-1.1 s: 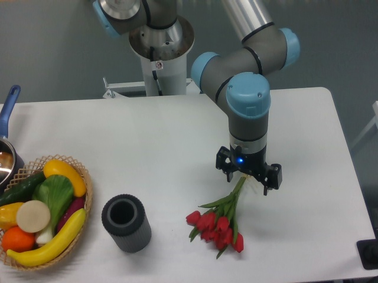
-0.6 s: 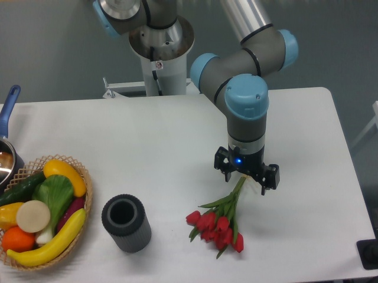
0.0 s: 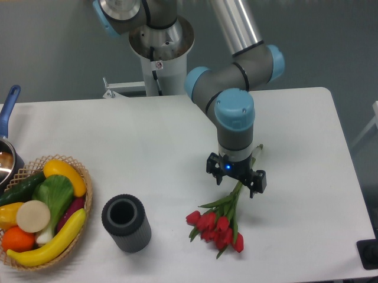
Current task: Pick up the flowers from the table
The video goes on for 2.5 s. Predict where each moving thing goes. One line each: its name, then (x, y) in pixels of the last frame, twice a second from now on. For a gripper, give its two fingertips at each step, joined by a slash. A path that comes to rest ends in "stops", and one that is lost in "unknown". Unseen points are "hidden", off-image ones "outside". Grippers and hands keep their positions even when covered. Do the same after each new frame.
bunch of red tulips: (225, 212) (225, 212) (224, 211) (230, 208) (245, 205) (249, 204)
gripper: (251, 194)/(221, 182) (247, 200)/(219, 187) (233, 201)/(229, 199) (235, 195)/(235, 195) (255, 188)/(255, 188) (258, 186)/(258, 186)

